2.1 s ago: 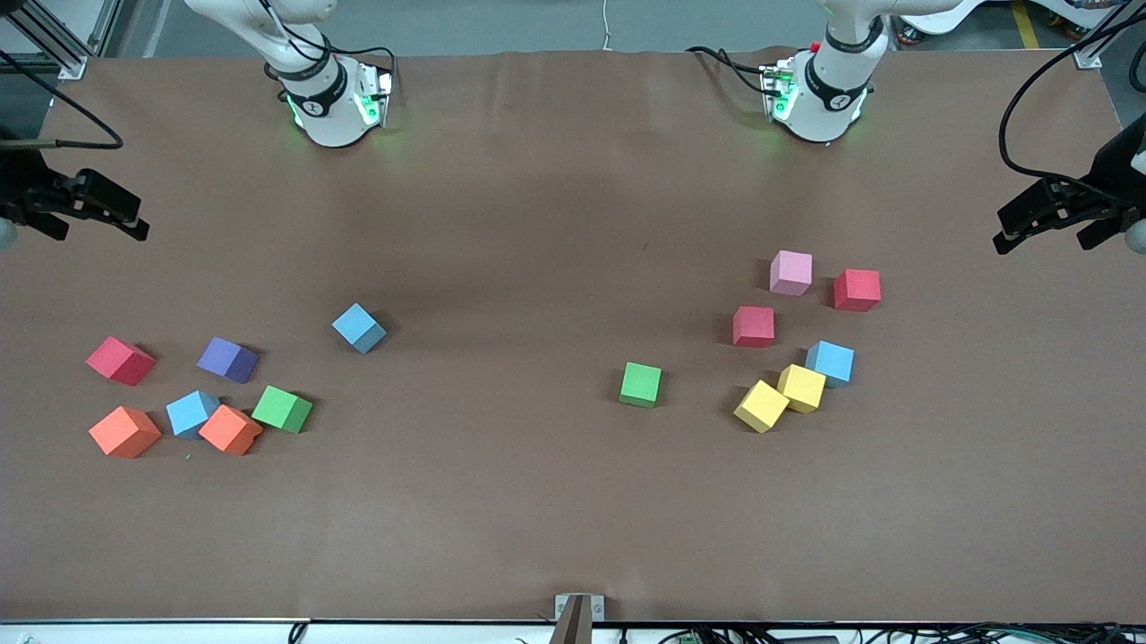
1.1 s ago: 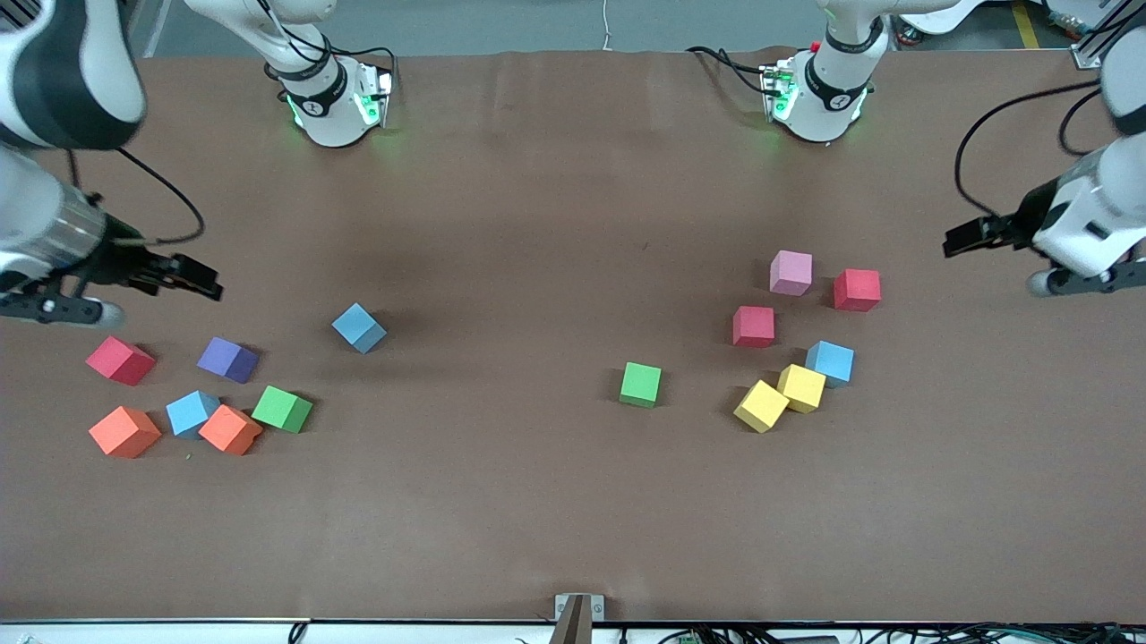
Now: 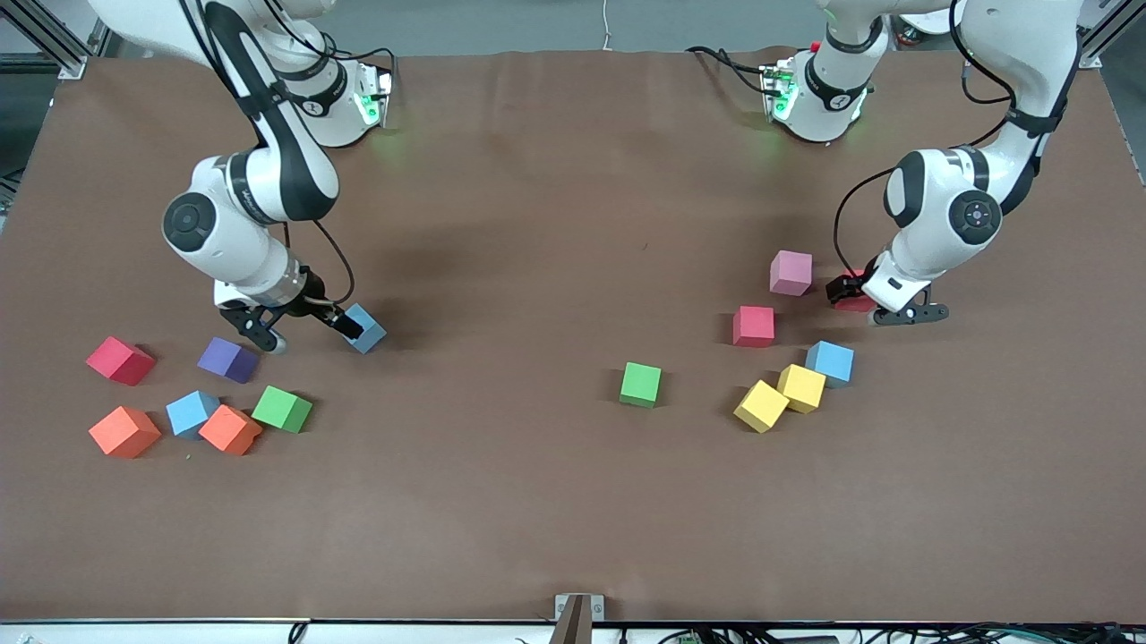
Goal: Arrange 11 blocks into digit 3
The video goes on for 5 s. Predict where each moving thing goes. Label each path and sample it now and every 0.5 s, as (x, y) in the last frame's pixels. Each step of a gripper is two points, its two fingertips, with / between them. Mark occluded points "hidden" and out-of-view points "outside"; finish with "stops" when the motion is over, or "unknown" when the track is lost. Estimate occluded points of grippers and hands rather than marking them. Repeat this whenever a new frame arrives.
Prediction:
red cube: (858, 290) (864, 294) (809, 282) (670, 254) (592, 233) (582, 242) stops
light blue cube: (358, 327) (358, 327) (358, 327) (358, 327) (358, 327) (358, 327) (358, 327) (361, 328) (374, 334) (443, 300) (510, 251)
robot's left gripper: (835, 300)/(878, 297) (847, 296)/(877, 296) (795, 286)/(830, 285) (641, 251)/(673, 249) (577, 236)/(606, 234) (566, 247)/(594, 245) (564, 246)/(591, 245) (554, 251)/(595, 250) (575, 290)/(623, 281) (677, 343)/(727, 332) (728, 344)/(777, 339)
robot's right gripper: (324, 308)/(357, 333) (339, 308)/(370, 335) (345, 301)/(375, 328) (345, 307)/(373, 333) (352, 307)/(381, 332) (353, 308)/(381, 332) (355, 309)/(381, 331) (356, 316)/(374, 330) (368, 321)/(385, 337) (457, 285)/(466, 307) (527, 235)/(528, 259)

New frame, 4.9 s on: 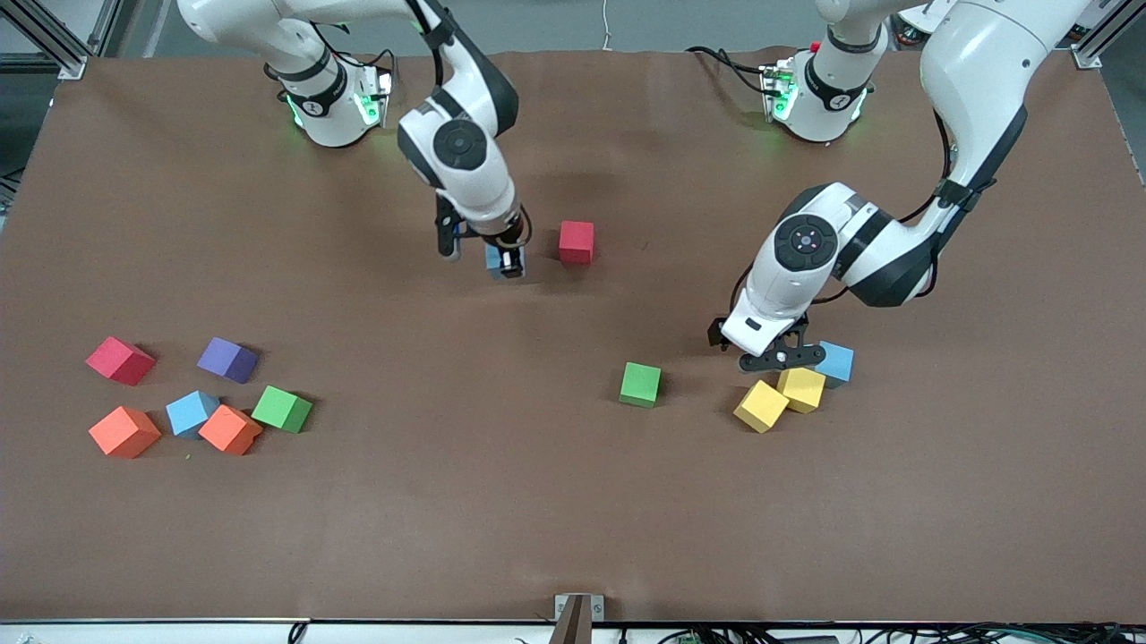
light blue cube: (503, 258) (535, 229) (538, 237) stops
red cube: hidden (752, 327) (750, 327) (746, 326) (723, 318) (680, 302) (667, 293) (654, 284) (650, 277) (647, 274) (628, 265)
robot's left gripper: (725, 346)/(775, 340) (733, 333)/(781, 330) (737, 328)/(767, 327) (741, 330)/(767, 326) (717, 319)/(741, 306) (668, 307)/(685, 287) (658, 305)/(671, 281) (651, 294)/(660, 269) (652, 284)/(657, 258) (648, 283)/(648, 259) (630, 273)/(629, 250)
robot's right gripper: (516, 245)/(518, 268) (548, 218)/(548, 241) (548, 222)/(548, 245) (550, 232)/(551, 253) (552, 231)/(553, 253) (552, 227)/(553, 257) (553, 222)/(555, 261) (545, 218)/(546, 260) (477, 245)/(492, 288) (322, 331)/(354, 365) (264, 374)/(305, 395)

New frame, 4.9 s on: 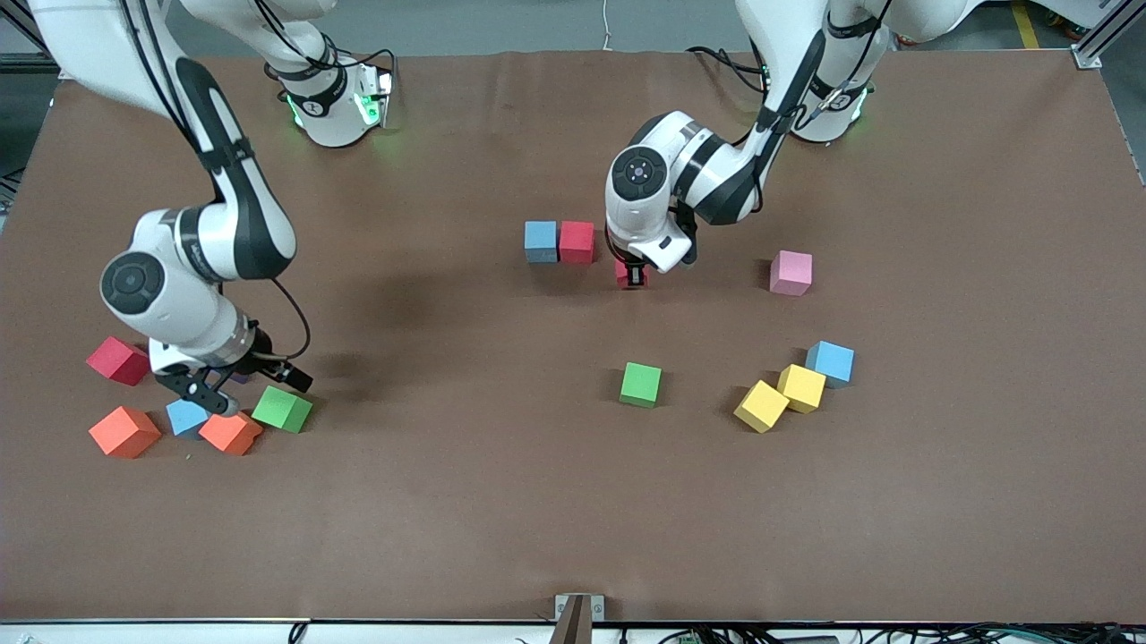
red cube: (630, 268) (620, 253) (613, 246) (609, 244) stops
green cube: (281, 410) (281, 410) (281, 410) (283, 410) (287, 410) (330, 394) (430, 357) (505, 326) (523, 310) (533, 296) (538, 285)
robot's left gripper: (633, 276)/(632, 253) (619, 259)/(618, 238) (615, 252)/(615, 231) (611, 252)/(610, 231) (608, 250)/(607, 230) (603, 248)/(602, 227) (601, 255)/(599, 217) (627, 259)/(628, 217) (733, 330)/(733, 283) (825, 376)/(825, 329) (856, 388)/(858, 341)
robot's right gripper: (264, 365)/(305, 387) (262, 390)/(303, 409) (258, 392)/(298, 411) (269, 395)/(306, 412) (274, 402)/(300, 413) (303, 383)/(332, 394) (416, 344)/(448, 347) (497, 324)/(528, 322) (514, 303)/(543, 303) (517, 290)/(545, 290) (523, 278)/(551, 277)

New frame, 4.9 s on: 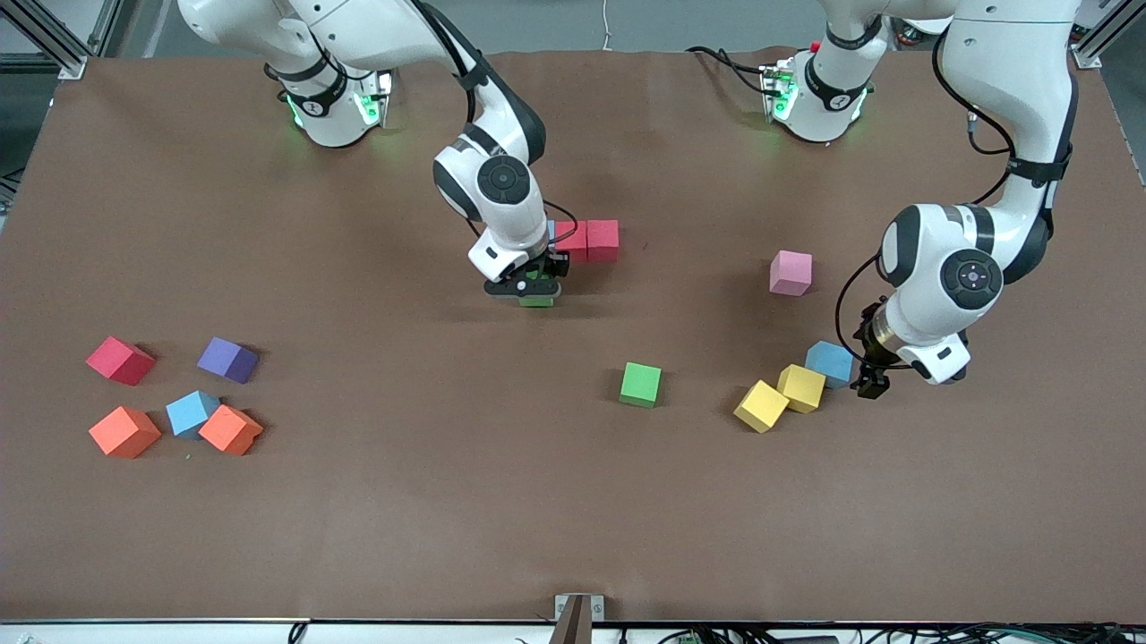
light blue cube: (829, 363) (829, 363) (829, 363) (829, 363) (831, 363) (839, 365) (847, 366) (847, 367) (848, 369) (851, 372) (858, 378)
robot's left gripper: (857, 387)/(859, 341) (845, 390)/(850, 345) (831, 391)/(838, 348) (827, 389)/(835, 346) (829, 389)/(837, 349) (829, 383)/(834, 356) (842, 387)/(845, 360) (863, 385)/(867, 354) (853, 391)/(856, 361) (857, 394)/(861, 363) (865, 399)/(868, 368)
robot's right gripper: (522, 280)/(551, 279) (525, 272)/(554, 271) (526, 270)/(554, 269) (527, 268)/(555, 268) (527, 268)/(555, 267) (518, 267)/(562, 266) (517, 268)/(561, 268) (466, 274)/(516, 282) (303, 336)/(348, 357) (204, 360)/(247, 378) (193, 355)/(234, 373)

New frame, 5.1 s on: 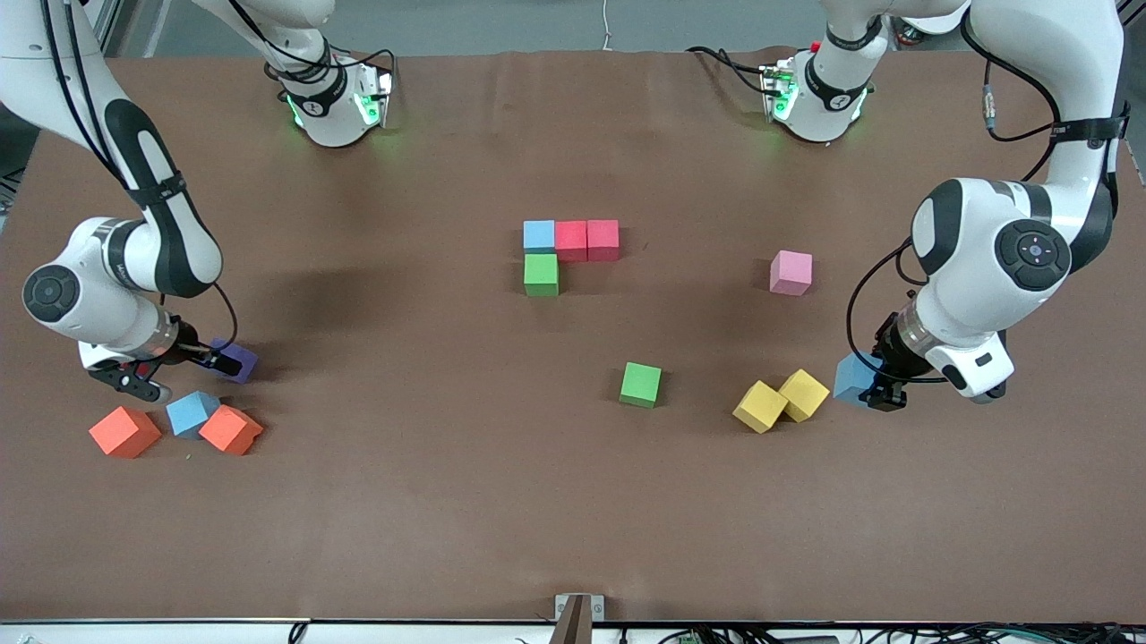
light blue cube: (859, 379) (861, 381) (868, 385) (872, 386) (872, 386) (872, 386) (872, 386) (871, 386) (871, 386) (869, 386) (833, 376)
purple cube: (227, 360) (227, 360) (279, 348) (411, 322) (514, 316) (536, 322) (546, 308) stops
robot's right gripper: (195, 352)/(235, 370) (208, 362)/(233, 373) (241, 353)/(269, 360) (404, 327)/(434, 327) (512, 312)/(541, 312) (523, 322)/(551, 322) (532, 310)/(559, 310) (530, 307)/(557, 307) (525, 312)/(551, 312) (522, 312)/(553, 312) (507, 316)/(554, 317)

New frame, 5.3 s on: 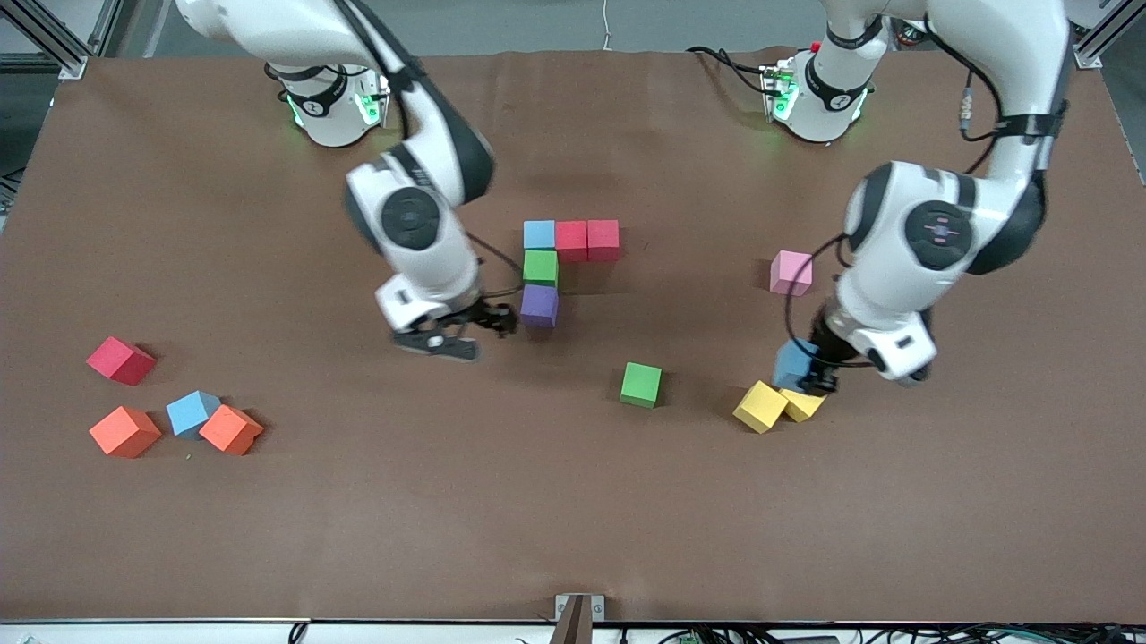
light blue cube: (799, 367) (727, 350) (655, 333) (584, 317) (579, 312) (574, 308) stops
orange cube: (231, 429) (231, 429) (231, 429) (231, 429) (231, 429) (231, 429) (231, 429) (232, 429) (233, 430) (236, 434) (301, 416)
robot's left gripper: (807, 388)/(810, 357) (694, 352)/(695, 322) (610, 343)/(609, 315) (587, 330)/(586, 304) (579, 321)/(579, 295) (577, 319)/(577, 294) (575, 318)/(575, 293) (575, 320)/(575, 290) (571, 325)/(571, 282) (605, 333)/(610, 285) (664, 404)/(672, 356)
robot's right gripper: (454, 322)/(505, 331) (268, 372)/(313, 394) (222, 386)/(257, 414) (218, 381)/(250, 411) (224, 391)/(254, 420) (227, 397)/(256, 427) (224, 406)/(254, 436) (223, 413)/(252, 444) (221, 417)/(248, 443) (227, 423)/(245, 441) (279, 408)/(304, 422)

